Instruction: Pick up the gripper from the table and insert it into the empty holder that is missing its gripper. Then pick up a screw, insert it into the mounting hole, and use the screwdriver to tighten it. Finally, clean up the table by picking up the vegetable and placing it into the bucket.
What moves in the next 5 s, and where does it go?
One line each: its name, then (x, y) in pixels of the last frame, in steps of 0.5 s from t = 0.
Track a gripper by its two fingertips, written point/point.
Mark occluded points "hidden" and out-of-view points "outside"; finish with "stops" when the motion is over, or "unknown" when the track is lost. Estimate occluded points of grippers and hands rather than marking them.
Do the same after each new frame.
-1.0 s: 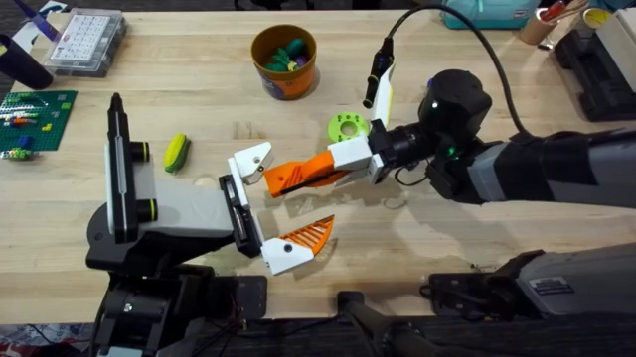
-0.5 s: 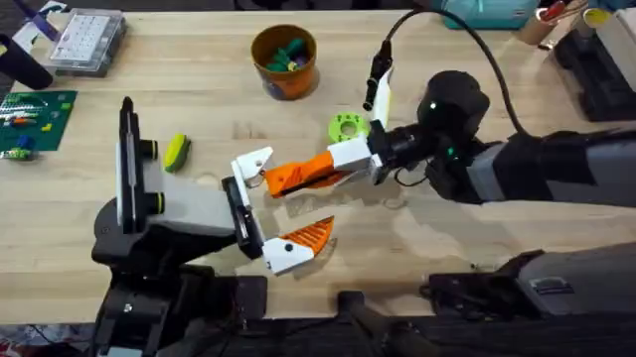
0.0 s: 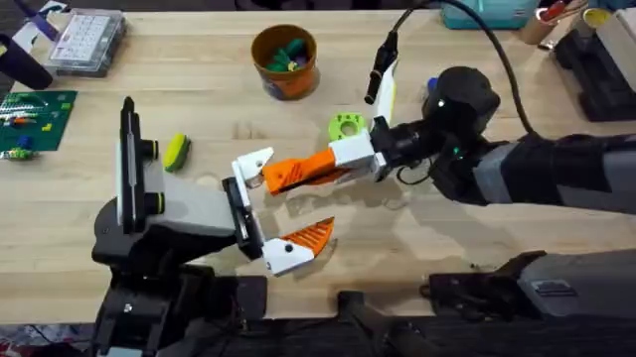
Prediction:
orange gripper finger with black pad: (293, 174) (292, 173) (292, 172) (292, 170) (287, 169) (279, 168) stops
robot's right gripper: (305, 174)/(305, 174) (304, 172)/(304, 172) (303, 172)/(303, 172) (303, 172)/(303, 172) (301, 171)/(301, 171) (292, 172)/(292, 172) (281, 166)/(281, 166) stops

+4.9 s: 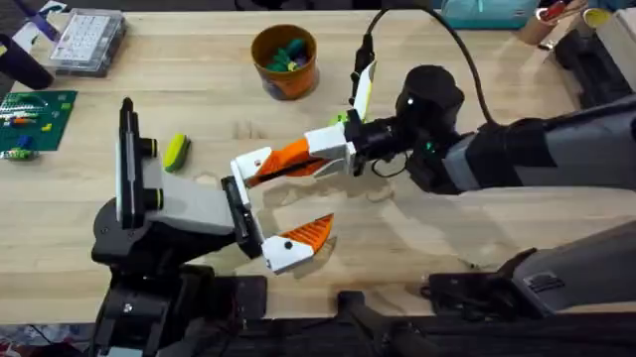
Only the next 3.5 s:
robot's right gripper: (283, 164)/(283, 164) (282, 163)/(282, 163) (279, 153)/(285, 169) (276, 146)/(287, 173) (303, 117)/(312, 148) (355, 98)/(378, 124) (387, 114)/(429, 116) (369, 117)/(416, 101)

